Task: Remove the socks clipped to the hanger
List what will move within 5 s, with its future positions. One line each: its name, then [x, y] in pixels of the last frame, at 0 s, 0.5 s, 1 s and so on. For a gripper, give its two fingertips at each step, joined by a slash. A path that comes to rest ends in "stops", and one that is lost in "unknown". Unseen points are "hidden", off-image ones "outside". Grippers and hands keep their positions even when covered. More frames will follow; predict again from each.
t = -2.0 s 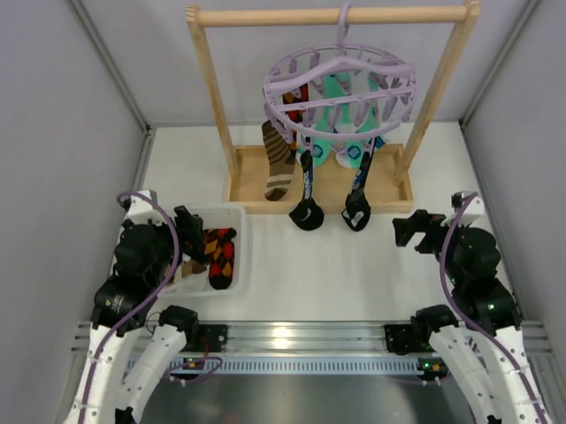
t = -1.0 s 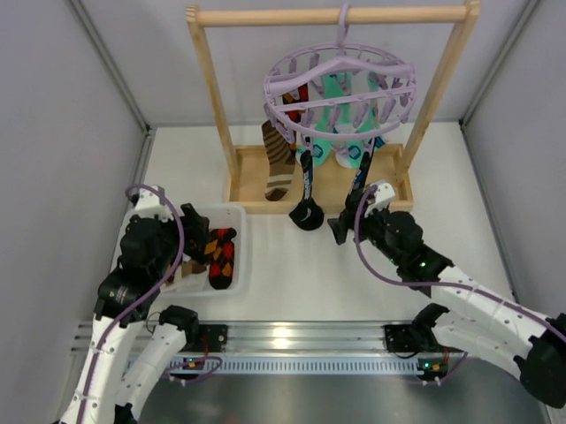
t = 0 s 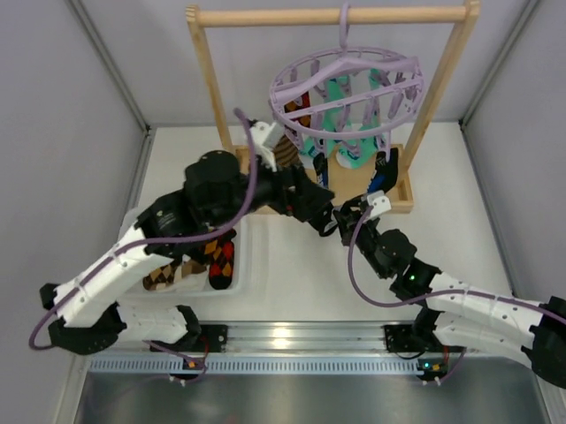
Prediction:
black sock with blue cuff: [368, 191] [350, 210] [350, 212] [347, 215] [343, 218] [340, 221] [343, 223] [348, 226] [348, 238] [353, 246] [354, 250]
black sock with blue cuff: [322, 200] [317, 198] stops
brown striped sock: [287, 163] [282, 163] [280, 160] stops
red and orange argyle sock: [297, 123] [292, 124] [297, 118] [292, 115] [289, 112] [291, 108] [290, 108] [291, 106] [289, 106] [293, 109] [297, 113]
lilac round clip hanger: [347, 94] [343, 90] [342, 91] [338, 88] [335, 85] [335, 84] [334, 82] [336, 80] [334, 80] [338, 84] [344, 91]
teal patterned sock: [327, 125] [325, 123] [325, 123] [325, 120] [325, 118] [325, 117] [325, 113] [325, 111] [325, 110] [329, 114] [332, 122]
teal patterned sock: [363, 125] [363, 123] [363, 124] [362, 121] [361, 118] [361, 117] [360, 114] [360, 112] [360, 111] [362, 118] [366, 126]
robot's left gripper: [301, 176]/[330, 190] [364, 149]/[401, 164] [358, 143]/[397, 154] [360, 139]/[394, 146] [353, 139]/[387, 144] [357, 137]/[379, 140] [362, 136]/[372, 137] [362, 136]/[373, 137] [361, 134]/[371, 135] [353, 140]/[369, 143] [311, 156]/[348, 163]
robot's right gripper: [335, 209]/[336, 209] [329, 225]/[330, 225] [327, 232]/[328, 232] [324, 236]/[325, 235] [324, 237]/[324, 236] [321, 243]/[322, 243] [324, 242]/[325, 241] [332, 246]/[333, 245] [332, 255]/[333, 255] [347, 247]/[348, 247] [351, 247]/[352, 246]

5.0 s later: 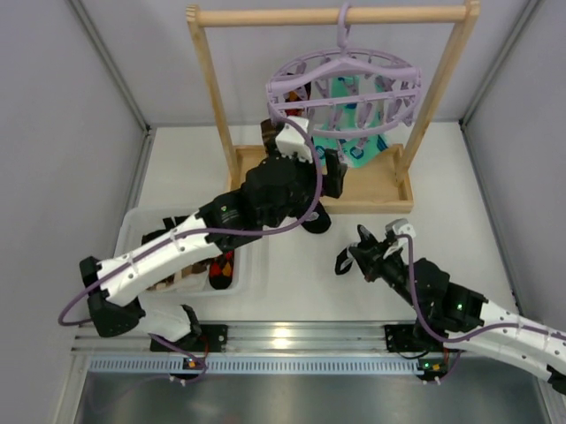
black sock with blue cuff: [354, 250] [308, 246] [233, 245] [211, 260] stops
black sock with blue cuff: [314, 198] [304, 195] [312, 196] [313, 196] [312, 196] [315, 194] [318, 193] [339, 198] [346, 203] [351, 206] [352, 207]
brown striped sock: [279, 157] [279, 159] [284, 162] [281, 162] [282, 162] [282, 162] [282, 162] [287, 166] [303, 171] [303, 170] [297, 168]
red and orange argyle sock: [297, 113] [295, 118] [296, 120] [296, 121] [296, 120] [296, 120] [296, 120] [293, 131] [278, 139] [281, 140] [290, 138]
teal patterned sock: [333, 123] [329, 124] [327, 124] [327, 124] [327, 124] [327, 124] [327, 124] [321, 124] stops
teal patterned sock: [366, 126] [363, 126] [363, 126] [363, 126] [363, 126] [363, 126] [363, 126] [361, 123] [350, 119] stops
robot's left gripper: [306, 157]/[344, 165] [213, 169]/[254, 170] [157, 168]/[200, 162] [163, 175]/[205, 171] [258, 193]/[292, 205] [291, 196]/[321, 211] [320, 196]/[320, 196] [345, 202]/[345, 202] [350, 204]/[350, 204] [354, 204]/[354, 204] [358, 204]/[358, 204]
robot's right gripper: [350, 246]/[351, 246] [303, 249]/[303, 248] [221, 239]/[221, 237] [209, 258]/[222, 228] [319, 239]/[345, 214] [340, 226]/[373, 209] [339, 188]/[378, 176] [333, 153]/[373, 145] [324, 158]/[355, 148] [343, 150]/[370, 142] [344, 146]/[365, 140]

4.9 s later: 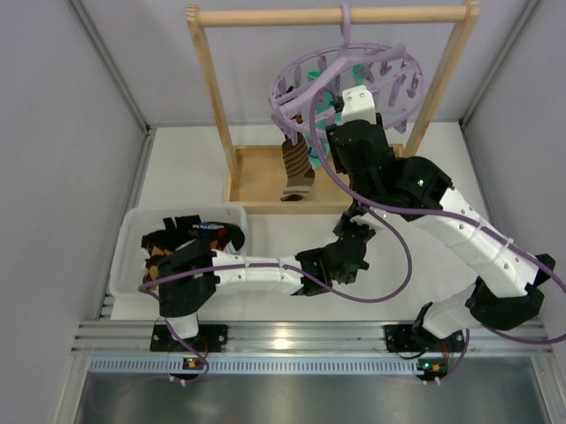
black sock with blue cuff: [352, 207] [352, 207] [353, 208] [353, 210] [353, 210] [332, 208] [277, 210] [241, 205] [226, 218] [215, 227] [212, 230]
brown striped sock: [297, 168] [295, 168] [295, 167] [296, 168] [297, 168] [301, 171] [302, 170] [296, 167] [286, 165] stops
red and orange argyle sock: [292, 138] [279, 137] [291, 137] [279, 137] [291, 137] [282, 141] [283, 139] [290, 135] [292, 128] stops
robot's left gripper: [357, 205]/[358, 205] [357, 204]/[357, 204] [359, 205]/[359, 205] [360, 205]/[360, 205] [360, 207]/[360, 208] [325, 215]/[325, 215] [264, 201]/[264, 201] [220, 192]/[220, 192] [185, 230]/[185, 229] [182, 251]/[182, 251] [167, 249]/[187, 224]
robot's right gripper: [345, 145]/[367, 139] [344, 143]/[364, 138] [341, 145]/[367, 138] [344, 144]/[361, 140] [351, 139]/[358, 138] [347, 144]/[368, 140] [359, 174]/[401, 169] [363, 183]/[404, 179] [354, 187]/[394, 182] [349, 193]/[387, 186] [344, 198]/[382, 191]

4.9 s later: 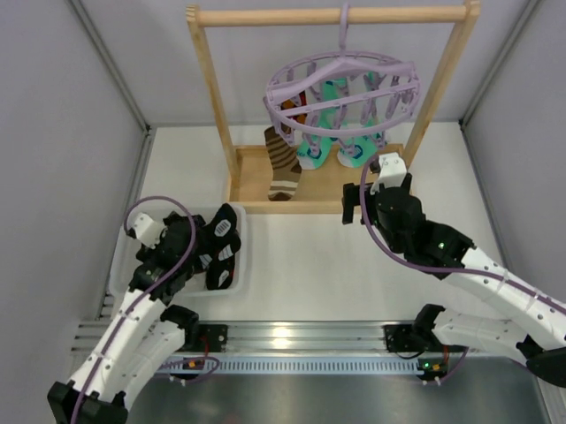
brown striped sock: [283, 163] [284, 163] [285, 163] [294, 165] [328, 190] [344, 192] [352, 196] [353, 198] [354, 198] [349, 200] [312, 218]
red and orange argyle sock: [294, 124] [294, 124] [294, 125] [292, 124] [288, 134] [287, 163] [288, 170] [287, 166] [287, 167] [286, 165] [290, 168]
lilac round clip hanger: [342, 94] [343, 93] [343, 93] [341, 94] [349, 94] [345, 89] [349, 85] [351, 84] [351, 81] [350, 83] [353, 86]
teal patterned sock: [320, 126] [321, 126] [321, 126] [321, 126] [324, 125] [299, 128] [286, 131] [287, 133] [288, 134] [288, 134] [286, 138]
teal patterned sock: [362, 126] [362, 126] [362, 126] [361, 126] [362, 125] [331, 123] [320, 121] [322, 119] [318, 119] [317, 119] [322, 123]
robot's left gripper: [169, 253]/[190, 228] [202, 198]/[228, 187] [257, 175]/[279, 181] [288, 161]/[288, 161] [335, 186]/[335, 186] [354, 207]/[354, 207] [352, 206]/[352, 206] [355, 207]/[355, 207] [356, 207]/[356, 207] [356, 210]/[356, 210] [306, 203]/[306, 203]
robot's right gripper: [344, 198]/[382, 191] [350, 196]/[387, 189] [353, 214]/[385, 197] [352, 221]/[381, 200] [379, 204]/[411, 189] [394, 159]/[432, 154] [348, 157]/[376, 147] [341, 152]/[367, 142] [338, 149]/[361, 141] [349, 145]/[354, 143] [350, 155]/[378, 147]

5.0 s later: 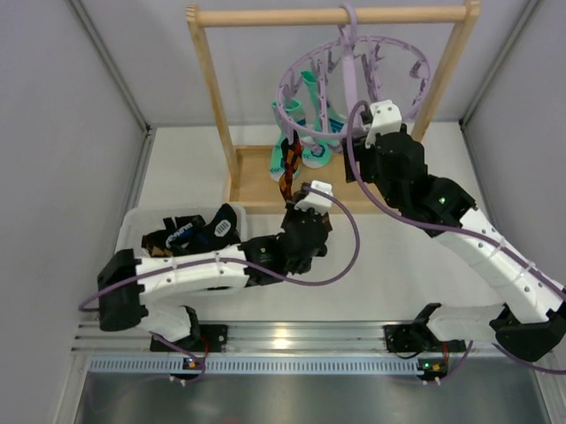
brown striped sock: [310, 219] [246, 196] [188, 247] [184, 246] stops
red and orange argyle sock: [290, 168] [287, 165] [283, 157] [277, 143] [282, 146] [279, 146] [282, 147] [278, 144] [295, 160] [342, 194] [369, 206]
lilac round clip hanger: [354, 87] [353, 87] [348, 92] [349, 93] [348, 94] [348, 93] [349, 92] [346, 94] [348, 93] [370, 85] [346, 83]
teal patterned sock: [286, 139] [292, 137] [292, 135] [295, 136] [295, 136] [296, 136] [296, 135] [295, 136] [294, 135] [292, 155] [297, 170]
teal patterned sock: [322, 124] [324, 121] [326, 123] [331, 125] [332, 125] [331, 125] [330, 125] [329, 125] [330, 125] [322, 130] [286, 142]
robot's left gripper: [302, 199]/[302, 199] [217, 176]/[217, 176] [165, 241]/[165, 241] [167, 262]/[176, 247] [161, 229]/[179, 204] [256, 186]/[282, 187] [268, 167]/[291, 171] [280, 157]/[280, 157] [299, 182]/[299, 182] [347, 233]/[347, 233] [368, 232]/[368, 232]
robot's right gripper: [349, 156]/[380, 148] [362, 165]/[403, 158] [362, 170]/[403, 164] [357, 176]/[396, 169] [371, 175]/[411, 170] [368, 186]/[405, 176] [360, 199]/[391, 182] [358, 197]/[390, 180] [379, 188]/[411, 175] [378, 183]/[408, 167] [351, 167]/[381, 159]

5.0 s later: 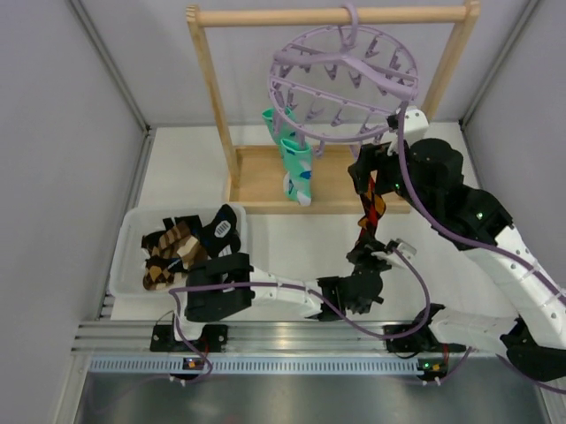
red and orange argyle sock: [371, 207] [378, 205] [378, 205] [378, 205] [379, 211] [370, 234] [294, 205] hidden [171, 230] [168, 233] [168, 235]
lilac round clip hanger: [344, 83] [352, 81] [349, 80] [349, 79] [349, 79] [353, 80] [366, 80] [356, 81] stops
teal patterned sock: [297, 171] [307, 170] [305, 170] [303, 170] [303, 170] [306, 171] [324, 174] [320, 172] [317, 171] stops
teal patterned sock: [283, 143] [283, 151] [282, 152] [281, 152] [281, 152] [282, 153] [290, 159] [289, 156] stops
robot's left gripper: [369, 232]/[369, 232] [378, 228]/[378, 228] [379, 228]/[379, 228] [380, 229]/[380, 229] [381, 229]/[381, 229] [365, 234]/[365, 234] [283, 200]/[283, 200] [192, 190]/[192, 190] [163, 238]/[163, 238] [158, 260]/[173, 233] [154, 230]/[174, 205]
robot's right gripper: [351, 167]/[381, 159] [351, 149]/[382, 141] [347, 149]/[373, 139] [352, 151]/[371, 143] [359, 143]/[368, 140] [359, 143]/[367, 141] [382, 143]/[398, 141] [359, 153]/[395, 146] [366, 166]/[402, 159] [378, 172]/[415, 166] [383, 174]/[422, 169]

